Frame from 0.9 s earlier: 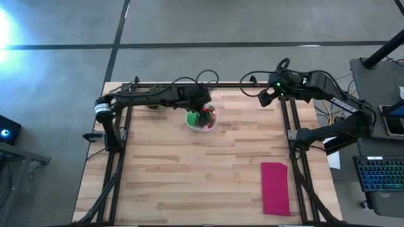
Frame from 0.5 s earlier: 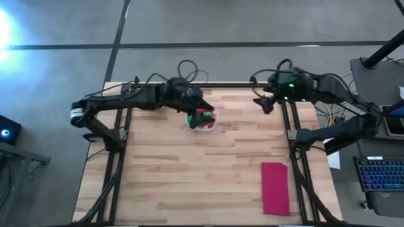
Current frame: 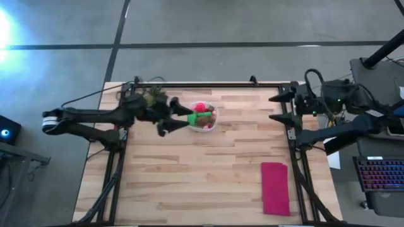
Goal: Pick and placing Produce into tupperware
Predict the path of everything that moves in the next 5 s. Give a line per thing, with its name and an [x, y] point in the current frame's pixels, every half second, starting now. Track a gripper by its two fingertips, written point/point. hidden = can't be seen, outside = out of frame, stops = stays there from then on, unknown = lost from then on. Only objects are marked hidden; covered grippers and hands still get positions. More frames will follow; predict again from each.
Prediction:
robot's left gripper: [193, 112]/[188, 123] [166, 113]/[162, 124] [161, 120]/[158, 132] [155, 123]/[152, 134] [156, 118]/[154, 129] [160, 123]/[159, 132] [161, 127]/[158, 136] stops
robot's right gripper: [268, 114]/[269, 99] [265, 119]/[266, 105] [260, 128]/[258, 114] [251, 130]/[251, 117] [257, 126]/[257, 114] [253, 130]/[254, 119] [253, 129]/[255, 118] [252, 131]/[254, 120] stops

